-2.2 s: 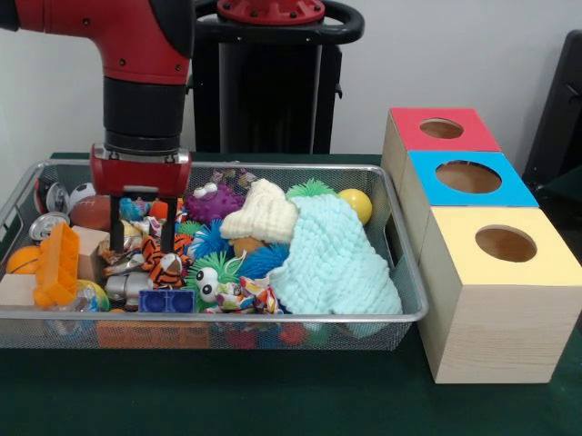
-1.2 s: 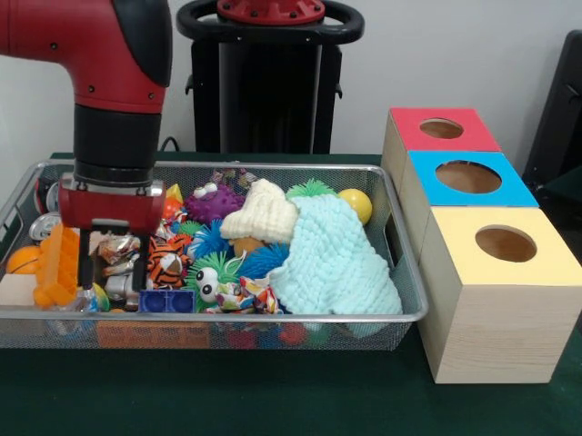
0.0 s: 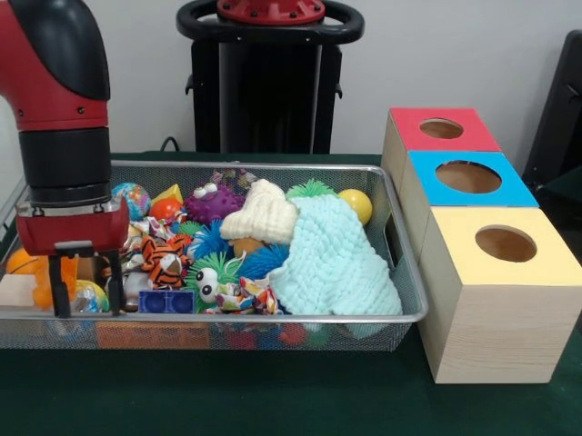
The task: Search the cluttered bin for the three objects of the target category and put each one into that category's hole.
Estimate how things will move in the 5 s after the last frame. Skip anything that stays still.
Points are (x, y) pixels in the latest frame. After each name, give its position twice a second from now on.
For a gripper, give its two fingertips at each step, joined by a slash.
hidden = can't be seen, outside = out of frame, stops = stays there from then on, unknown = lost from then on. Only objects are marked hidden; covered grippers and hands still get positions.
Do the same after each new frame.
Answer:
crushed clear plastic bottle: (73, 316) (73, 316) (72, 316) (71, 317) (66, 318) (68, 313) (69, 313) (70, 313) (91, 314) stops
long light-orange building block: (57, 265) (57, 265) (57, 265) (57, 266) (48, 270) (38, 270) (25, 271) (21, 272) (25, 270) (29, 266) (28, 266)
yellow toy banana: (89, 295) (89, 295) (89, 295) (89, 296) (88, 293) (84, 291) (80, 291) (81, 291) (79, 286) stops
indigo building block: (166, 304) (166, 304) (167, 303) (169, 296) (162, 292) (167, 302) (167, 302) (167, 302) (175, 303) stops
long dark-orange building block: (153, 332) (153, 332) (153, 332) (153, 332) (148, 332) (148, 332) (148, 332) (148, 332) (165, 333) (177, 333) (175, 333)
gripper: (107, 312)/(66, 316) (113, 301)/(72, 305) (128, 300)/(89, 305) (132, 307)/(94, 312) (122, 306)/(84, 311) (103, 293)/(64, 297) (77, 288)/(38, 291) (84, 296)/(46, 300) (129, 313)/(92, 319) (139, 319)/(102, 325) (136, 319)/(99, 325)

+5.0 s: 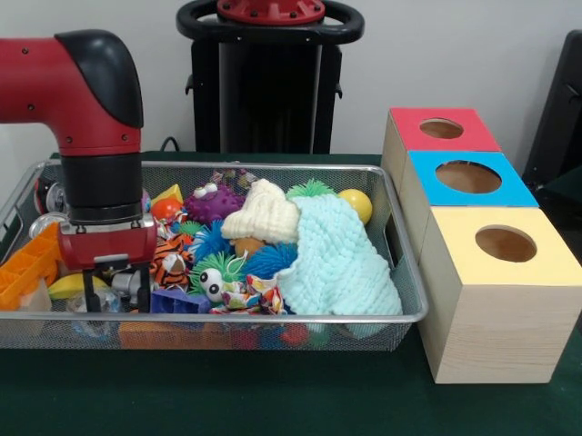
crushed clear plastic bottle: (94, 314) (82, 316) (70, 315) (69, 315) (65, 314) (65, 314) (69, 315) (76, 316) (74, 313) (71, 308) (71, 303)
long light-orange building block: (28, 266) (23, 270) (18, 273) stops
gripper: (136, 319)/(99, 325) (111, 318)/(73, 323) (92, 325)/(53, 329) (92, 328)/(53, 332) (77, 330)/(58, 332) (67, 332)/(67, 332) (76, 332)/(69, 333) (109, 326)/(71, 331) (105, 322)/(68, 326) (84, 308)/(46, 313) (81, 298)/(44, 304)

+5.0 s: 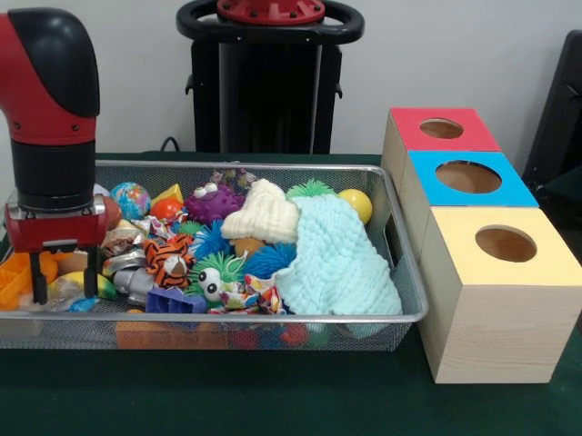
crushed clear plastic bottle: (71, 303) (74, 304) (75, 306) (74, 302) (73, 295) (72, 291) (72, 291) (73, 296) stops
long light-orange building block: (17, 274) (19, 273) (20, 273) (22, 271) (25, 269) stops
gripper: (81, 298)/(44, 304) (87, 298)/(50, 304) (89, 303)/(52, 309) (89, 301)/(53, 307) (85, 289)/(49, 294) (84, 281)/(48, 286) (85, 282)/(49, 287) (87, 293)/(54, 298) stops

